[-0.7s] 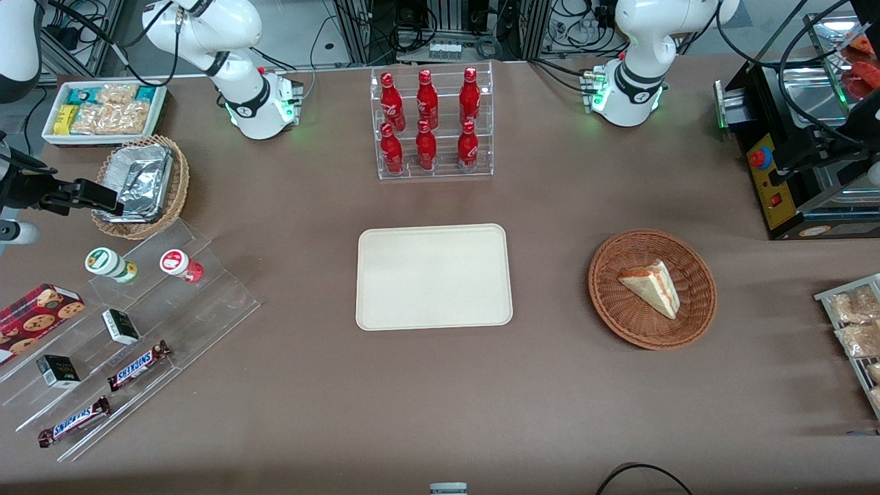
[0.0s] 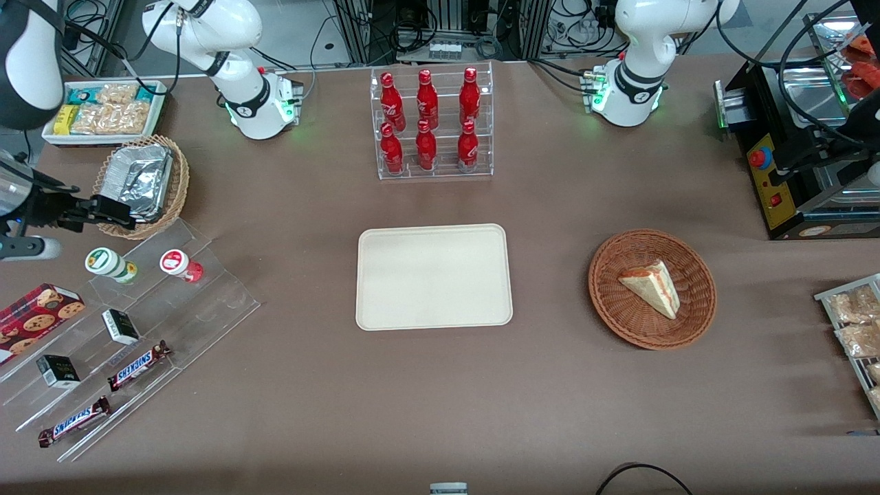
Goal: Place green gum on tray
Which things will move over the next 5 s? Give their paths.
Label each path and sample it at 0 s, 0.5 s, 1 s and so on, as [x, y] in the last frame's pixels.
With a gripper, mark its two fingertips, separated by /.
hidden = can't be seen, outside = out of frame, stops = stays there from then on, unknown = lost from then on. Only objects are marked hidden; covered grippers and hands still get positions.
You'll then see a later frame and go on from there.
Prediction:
green-lidded gum bottle: [110, 264] [110, 264] [110, 264] [110, 264] [110, 264] [114, 264] [122, 264] [130, 264] [172, 265] [246, 271] [318, 286]
gripper: [85, 229]/[133, 226] [91, 246]/[136, 235] [80, 254]/[120, 230] [75, 261]/[112, 233] [79, 268]/[115, 239] [91, 271]/[119, 249] [92, 270]/[114, 253] [97, 270]/[120, 253] [148, 269]/[172, 253] [224, 268]/[249, 257] [305, 283]/[330, 278]

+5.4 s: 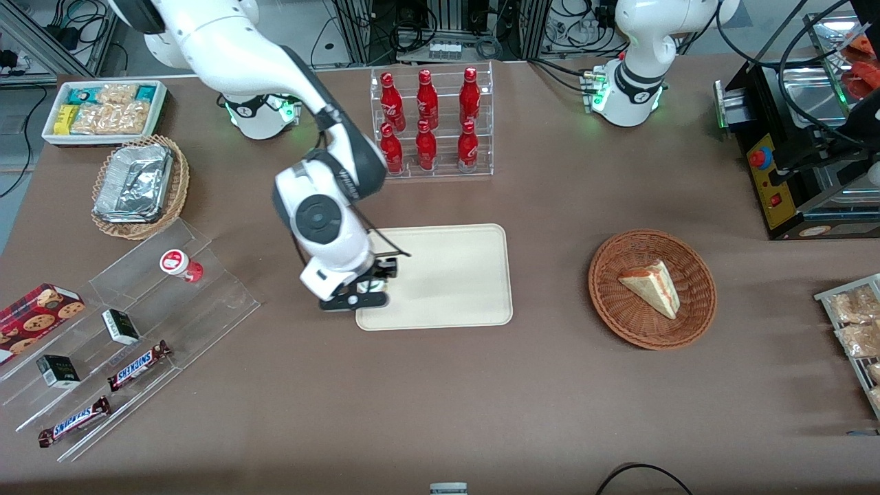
green-lidded gum bottle: [374, 285] [393, 283] [412, 282] [426, 281] stops
gripper: [361, 281]/[386, 279] [403, 271]/[426, 271] [414, 275]/[436, 275] [414, 276]/[437, 277] [411, 278]/[443, 279] [410, 279]/[446, 279] [381, 269]/[420, 264] [311, 270]/[353, 258] [233, 283]/[278, 273] [151, 267]/[196, 265] [104, 230]/[151, 228]

